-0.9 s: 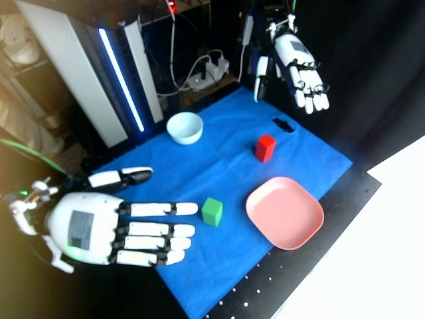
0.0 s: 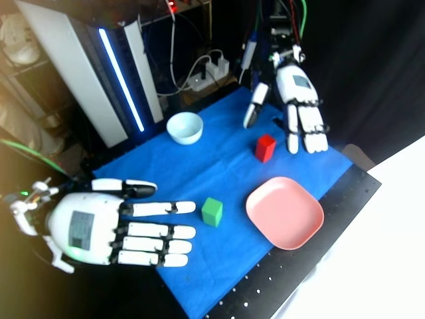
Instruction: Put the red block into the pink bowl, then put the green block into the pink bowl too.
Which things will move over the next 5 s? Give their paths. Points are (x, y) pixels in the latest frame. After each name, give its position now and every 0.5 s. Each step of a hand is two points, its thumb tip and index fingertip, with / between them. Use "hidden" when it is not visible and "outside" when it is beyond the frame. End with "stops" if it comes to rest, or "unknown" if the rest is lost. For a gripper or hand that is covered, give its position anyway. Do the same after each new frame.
red block: (265, 148) (265, 148) (265, 148) (270, 149) (286, 175) (287, 191) stops
left robot hand: (156, 190)/(195, 207) (157, 191)/(196, 208) (157, 191)/(196, 207) (157, 191)/(197, 207) (157, 195)/(196, 211) (156, 194)/(195, 213) (156, 193)/(196, 211) (161, 188)/(203, 209) (187, 186)/(234, 203) (189, 192)/(230, 206) (191, 198)/(226, 209)
right robot hand: (247, 127)/(294, 153) (252, 141)/(278, 168) (256, 144)/(274, 165) (260, 146)/(273, 161) (275, 170)/(292, 190) (265, 172)/(301, 208) (261, 136)/(313, 161) (258, 106)/(305, 116) (251, 105)/(299, 112) stops

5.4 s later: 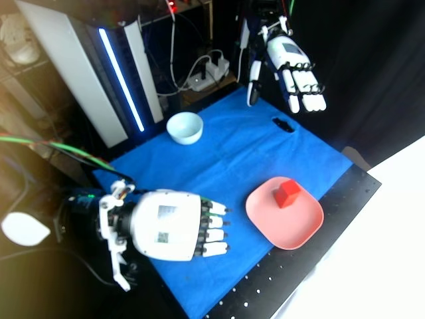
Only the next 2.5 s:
red block: (287, 193) (287, 193) (296, 193) stops
green block: (207, 210) hidden hidden (294, 211) stops
left robot hand: (193, 203)/(223, 211) (234, 194)/(262, 198) (276, 189)/(301, 190) (269, 179)/(332, 191) (246, 167)/(330, 183) (195, 150)/(262, 171)
right robot hand: (250, 106)/(295, 112) (248, 104)/(296, 112) (249, 105)/(296, 110) (248, 105)/(295, 111) (246, 105)/(294, 109) (239, 96)/(291, 94)

